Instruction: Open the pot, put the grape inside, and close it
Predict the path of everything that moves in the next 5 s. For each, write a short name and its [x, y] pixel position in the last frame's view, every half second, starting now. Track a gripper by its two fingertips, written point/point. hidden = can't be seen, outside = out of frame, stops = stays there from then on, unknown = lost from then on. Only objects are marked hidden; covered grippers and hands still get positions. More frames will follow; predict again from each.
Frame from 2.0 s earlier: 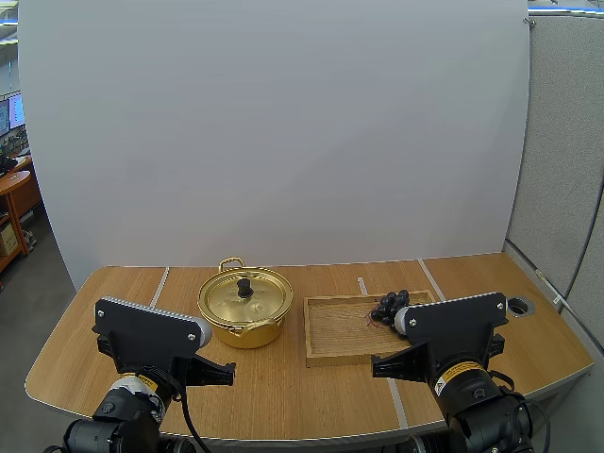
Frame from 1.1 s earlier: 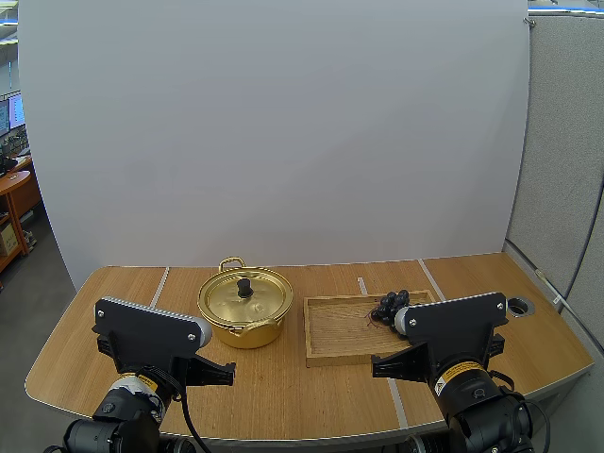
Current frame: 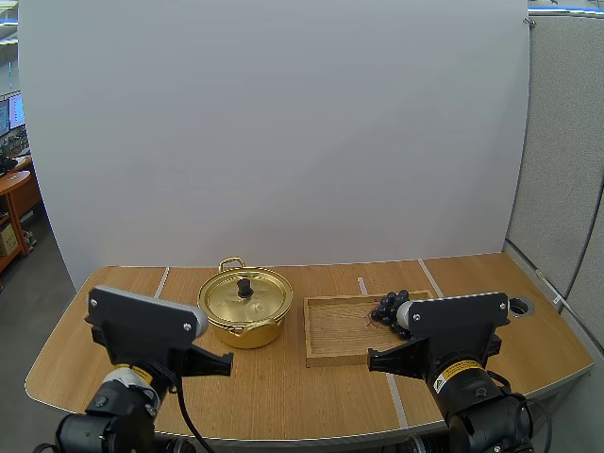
left gripper: [168, 322]/[174, 323] [142, 279]/[148, 280] [106, 217]/[112, 218] [115, 184]/[122, 185] [146, 163]/[153, 163] [179, 175]/[185, 176] [181, 203]/[211, 206] [164, 199]/[226, 204] [167, 210]/[224, 220] [170, 221]/[222, 236] [179, 230]/[218, 253]
right gripper: [424, 322]/[429, 321] [445, 257]/[452, 257] [482, 186]/[489, 187] [493, 171]/[499, 172] [476, 174]/[483, 174] [450, 188]/[456, 188] [450, 193]/[456, 194] [447, 193]/[459, 194] [435, 209]/[464, 207] [423, 225]/[470, 221] [415, 235]/[473, 228]

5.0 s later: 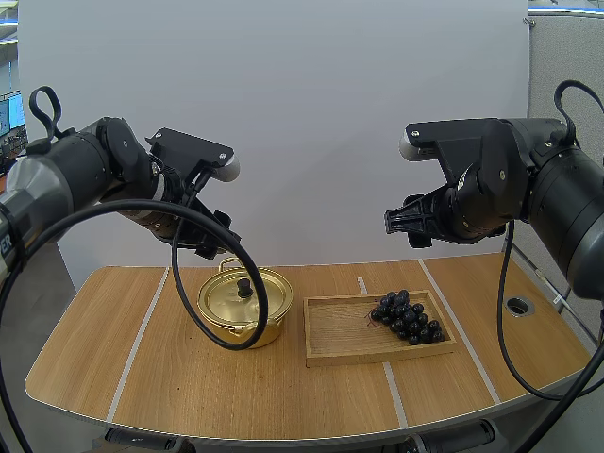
gold pot lid with black knob: [244, 295] [244, 295] [244, 295] [244, 295] [245, 295] [245, 294] [243, 225] [223, 94] [196, 3] [191, 1] [187, 0]
left gripper: [179, 230]/[218, 253] [199, 253]/[226, 273] [235, 255]/[260, 271] [235, 282]/[261, 295] [238, 284]/[257, 294] [241, 286]/[252, 292] [237, 217]/[247, 223] [210, 86]/[224, 93] [184, 0]/[197, 0] [179, 0]/[192, 0] [175, 0]/[188, 0]
right gripper: [415, 235]/[473, 228] [415, 235]/[473, 228] [415, 235]/[473, 228] [415, 235]/[473, 228] [415, 235]/[473, 228] [415, 235]/[473, 228] [415, 235]/[473, 228] [414, 233]/[472, 226] [415, 235]/[470, 223] [405, 265]/[452, 248] [398, 293]/[437, 271]

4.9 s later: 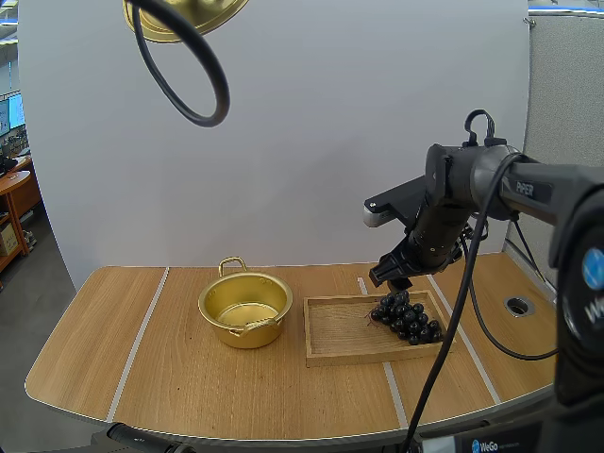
gold pot lid with black knob: [187, 0] [190, 2] [196, 10] stops
bunch of dark grapes: [407, 318] [407, 318] [407, 318] [407, 318] [405, 317] [410, 313] [415, 279] [367, 246] [286, 242] [257, 264] [257, 293]
left gripper: [175, 0]/[188, 0] [177, 0]/[191, 0] [185, 0]/[198, 6] stops
right gripper: [396, 290]/[437, 269] [403, 304]/[437, 280] [400, 322]/[428, 298] [396, 327]/[423, 305] [395, 322]/[410, 309] [395, 312]/[408, 301] [399, 278]/[412, 268] [352, 239]/[365, 230] [275, 230]/[288, 220] [245, 251]/[259, 243] [246, 281]/[260, 274]

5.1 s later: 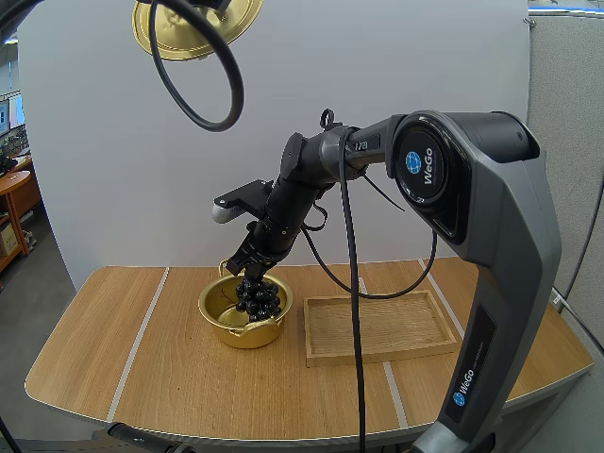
bunch of dark grapes: [258, 299] [259, 301] [243, 312] [243, 312] [243, 312] [243, 312] [243, 312] [243, 312] [247, 305] [250, 303] [253, 299]
right gripper: [247, 287]/[261, 280] [244, 287]/[269, 275] [238, 279]/[273, 260] [228, 265]/[265, 245] [214, 304]/[251, 286] [221, 309]/[254, 292] [228, 315]/[258, 298] [235, 319]/[257, 306] [235, 302]/[249, 292] [241, 301]/[254, 290] [231, 304]/[256, 283]

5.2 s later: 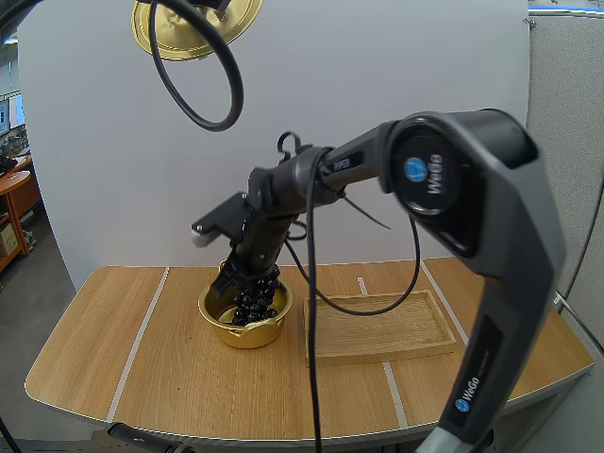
bunch of dark grapes: [255, 297] [256, 296] [255, 297] [250, 299] [243, 305] [243, 304] [247, 300] stops
right gripper: [226, 306]/[257, 280] [260, 259]/[288, 237] [268, 266]/[286, 250] [261, 282]/[276, 269] [242, 299]/[262, 285] [238, 293]/[263, 280] [245, 269]/[273, 253] [279, 244]/[308, 226] [317, 216]/[350, 197] [345, 228]/[379, 204] [363, 272]/[397, 241]

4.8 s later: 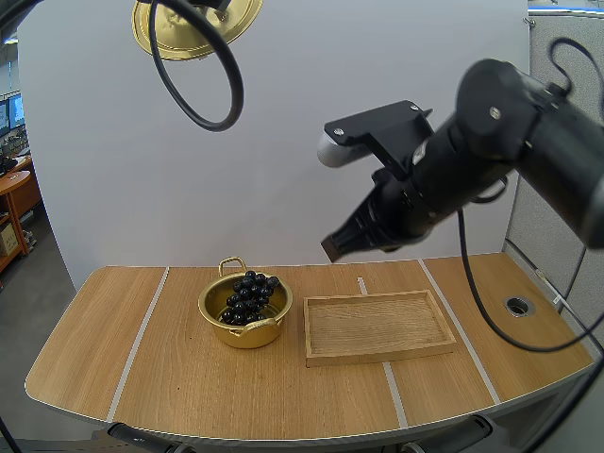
gold pot lid with black knob: [198, 13] [197, 21] [205, 91] [227, 151] [240, 218] [252, 274] [254, 285] stops
left gripper: [187, 2]/[200, 8] [186, 9]/[199, 16] [194, 80]/[208, 87] [219, 142]/[231, 149] [234, 210]/[245, 216] [247, 266]/[257, 272] [250, 279]/[261, 283] [248, 277]/[263, 284] [241, 263]/[267, 277] [240, 242]/[265, 256] [241, 265]/[267, 279]
right gripper: [361, 253]/[394, 224] [366, 301]/[402, 266] stops

